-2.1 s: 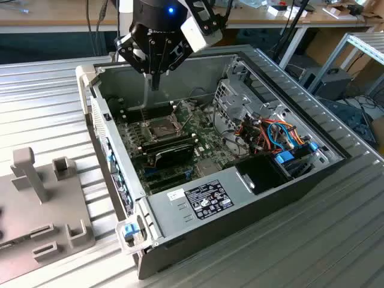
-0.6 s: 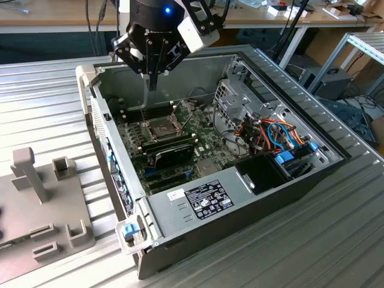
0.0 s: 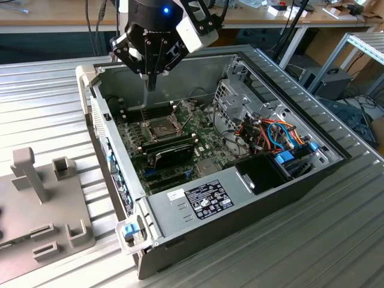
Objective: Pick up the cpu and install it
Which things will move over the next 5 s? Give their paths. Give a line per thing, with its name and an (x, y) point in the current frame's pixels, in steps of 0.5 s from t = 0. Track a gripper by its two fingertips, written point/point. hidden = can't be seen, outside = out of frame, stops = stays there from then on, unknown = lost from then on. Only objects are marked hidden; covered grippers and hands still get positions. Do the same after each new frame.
gripper: (150, 89)/(150, 89) (149, 89)/(149, 89) (148, 89)/(148, 89) (148, 89)/(147, 89) (147, 89)/(146, 89) (146, 89)/(146, 89) (146, 89)/(146, 89) (144, 90)/(144, 90) (141, 90)/(140, 90) (138, 91)/(137, 91) (134, 91)/(134, 91)

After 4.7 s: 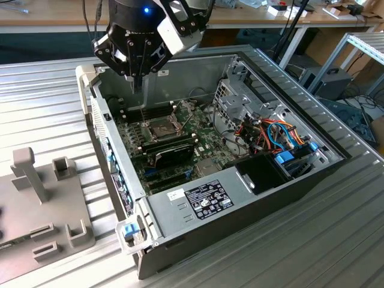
gripper: (136, 91)/(136, 91) (132, 92)/(132, 92) (126, 93)/(126, 93) (125, 93)/(124, 93) (124, 93)/(124, 93) (119, 94)/(118, 94) (111, 95)/(111, 95) (103, 97)/(103, 97) (95, 98)/(95, 98) (93, 98)/(93, 98) (92, 99)/(91, 99)

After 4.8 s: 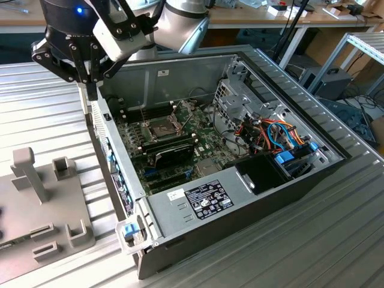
gripper: (93, 98)/(92, 99) (89, 99)/(89, 99) (82, 100)/(82, 100) (77, 101)/(77, 101) (72, 102)/(72, 102) (67, 103)/(66, 103) (60, 104)/(60, 104) (53, 105)/(53, 105) (45, 107)/(45, 107) (35, 109)/(35, 109) (25, 111)/(24, 111)

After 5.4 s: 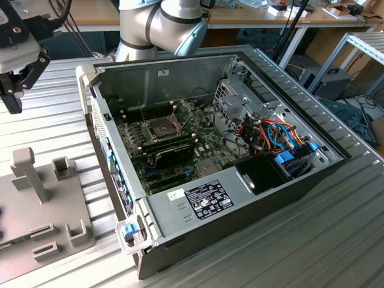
gripper: (16, 112)/(16, 112) (8, 114)/(8, 114) (7, 114)/(7, 114) (7, 114)/(7, 114) (8, 117)/(7, 117) (9, 121)/(8, 121) (7, 122)/(6, 122) outside outside outside outside

